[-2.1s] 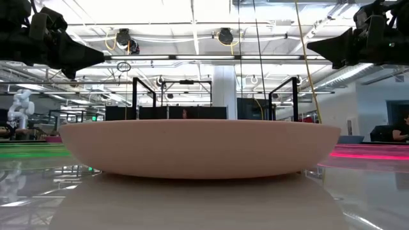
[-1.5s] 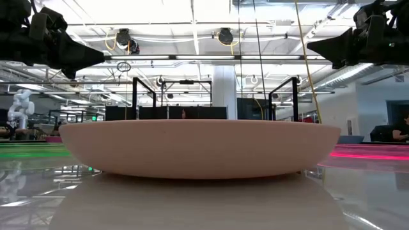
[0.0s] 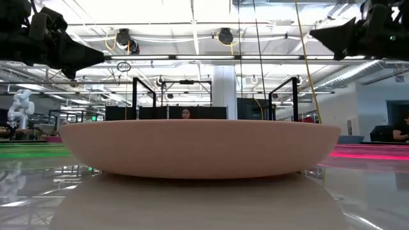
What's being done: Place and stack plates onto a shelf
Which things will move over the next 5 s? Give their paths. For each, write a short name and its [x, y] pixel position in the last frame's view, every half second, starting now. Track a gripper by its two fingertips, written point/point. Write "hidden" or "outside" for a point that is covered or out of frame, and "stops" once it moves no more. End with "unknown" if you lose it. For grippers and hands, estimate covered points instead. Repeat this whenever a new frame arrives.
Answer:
blue-gray plate: [330, 141] [330, 141] [330, 141] [330, 141] [330, 141] [330, 141] [330, 141] [330, 141] [330, 141] [331, 141] [307, 112]
robot's right gripper: [310, 39]/[310, 39] [306, 32]/[306, 32] [290, 38]/[290, 39] [315, 69]/[314, 70] [321, 108]/[320, 106] [322, 127]/[321, 123] [301, 129]/[301, 126] [306, 130]/[305, 126] [326, 143]/[325, 137] [328, 145]/[328, 143] [318, 123]/[318, 123]

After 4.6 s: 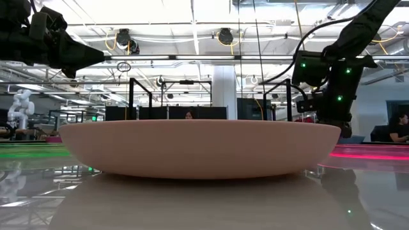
blue-gray plate: [331, 141] [301, 105] [272, 69] [245, 50] [230, 103] [235, 114] [235, 118] [235, 121] stops
robot's left gripper: [106, 60]/[104, 56] [106, 60]/[104, 56] [106, 60]/[104, 56] [106, 60]/[104, 56] [106, 60]/[104, 56] [106, 60]/[104, 56] [106, 60]/[104, 56] [106, 60]/[104, 56] [106, 57]/[104, 53] [104, 28]/[102, 23] [108, 58]/[108, 56]
robot's right gripper: [327, 143]/[327, 143] [316, 114]/[316, 113] [287, 46]/[287, 46] [239, 46]/[239, 46] [239, 103]/[239, 103] [245, 117]/[245, 116] [245, 118]/[244, 116] [241, 69]/[240, 67] [268, 3]/[261, 10] outside/[269, 0] outside/[268, 3]

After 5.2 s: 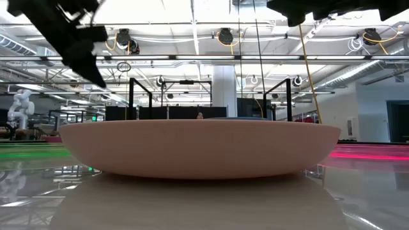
magenta plate: [79, 141] [79, 141] [79, 141] [76, 140] [78, 118] [121, 64] [192, 49] [224, 86] [230, 102] [233, 110] [234, 119]
robot's left gripper: [105, 89]/[106, 89] [93, 122]/[95, 123] [83, 137]/[85, 144] [81, 144]/[82, 147] [90, 121]/[90, 121] [122, 51]/[122, 51] [199, 52]/[199, 52] [219, 91]/[220, 92] [221, 92]/[221, 93] [220, 83]/[223, 89] [220, 43]/[224, 42]
robot's right gripper: outside/[269, 4] [276, 3]/[269, 9] [277, 4]/[270, 10] [277, 4]/[270, 10] [276, 7]/[269, 12] [275, 2]/[268, 8] outside outside outside outside outside

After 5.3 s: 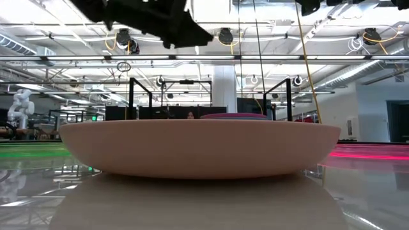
pale pink plate: [200, 148] [200, 148] [200, 148] [200, 148] [200, 148] [200, 148] [200, 148] [200, 148] [200, 148] [204, 139] [210, 124]
robot's left gripper: [207, 41]/[212, 37] [201, 34]/[205, 29] [201, 35]/[206, 28] [203, 30]/[207, 22] [204, 25]/[207, 15] [193, 10]/outside [162, 17]/[163, 5] [160, 19]/[161, 7] [160, 19]/[161, 8] [160, 20]/[161, 9] [160, 25]/[161, 14]
robot's right gripper: outside outside outside outside outside outside/[274, 7] [317, 74]/[294, 75] [288, 85]/[274, 96] [266, 98]/[262, 110] [270, 111]/[267, 123] [257, 134]/[254, 145]

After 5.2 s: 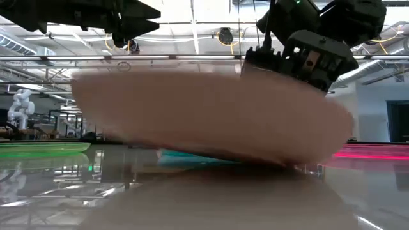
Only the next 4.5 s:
pale pink plate: [213, 116] [307, 147] [257, 27] [241, 59] [228, 92] [233, 114] [238, 116] stops
robot's left gripper: [160, 26]/[161, 15] [160, 26]/[161, 15] [160, 27]/[161, 16] [160, 25]/[161, 13] [160, 24]/[161, 13] [160, 25]/[161, 14] [160, 27]/[161, 16] [160, 28]/[161, 16] [157, 47]/[159, 37] [106, 59]/[98, 44]
robot's right gripper: [262, 147]/[259, 157] [251, 146]/[251, 146] [227, 77]/[227, 77] [240, 52]/[240, 52] [248, 84]/[248, 84] [249, 92]/[250, 92] [241, 45]/[244, 48] outside/[252, 5] [273, 4]/[267, 13] [273, 5]/[267, 15]

